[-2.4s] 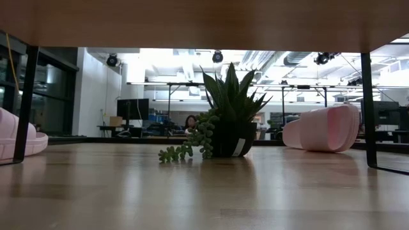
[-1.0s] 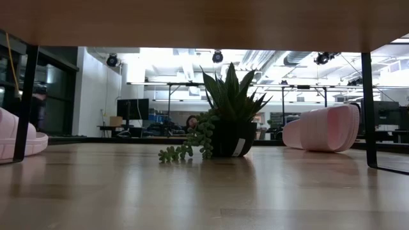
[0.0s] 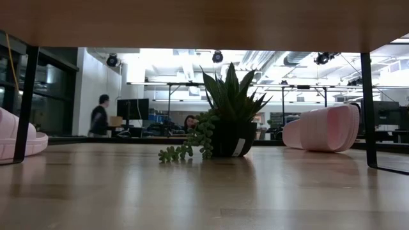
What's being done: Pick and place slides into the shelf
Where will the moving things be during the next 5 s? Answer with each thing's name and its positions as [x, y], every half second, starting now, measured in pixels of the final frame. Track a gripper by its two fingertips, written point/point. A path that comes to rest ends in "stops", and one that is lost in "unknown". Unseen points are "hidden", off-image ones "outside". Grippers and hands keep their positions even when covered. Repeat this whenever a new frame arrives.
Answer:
right gripper: outside outside outside outside outside [341, 80]/[367, 88] outside [298, 77]/[309, 86] [297, 92]/[308, 100] [297, 112]/[307, 118] [297, 119]/[306, 124]

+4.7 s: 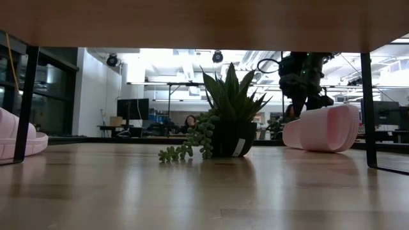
pink slide sandal: [322, 129] [323, 129] [324, 129] [326, 129] [329, 121] [325, 97] hidden hidden hidden hidden hidden
right gripper: [297, 118]/[307, 123] [297, 120]/[306, 124] [298, 123]/[304, 126] [300, 122]/[304, 123] [306, 106]/[310, 107] [307, 80]/[311, 82] outside outside outside outside outside

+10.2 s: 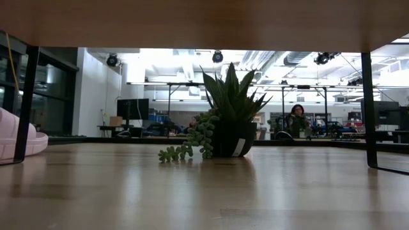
wooden shelf with black legs: [204, 31] [203, 31] [193, 31] stops

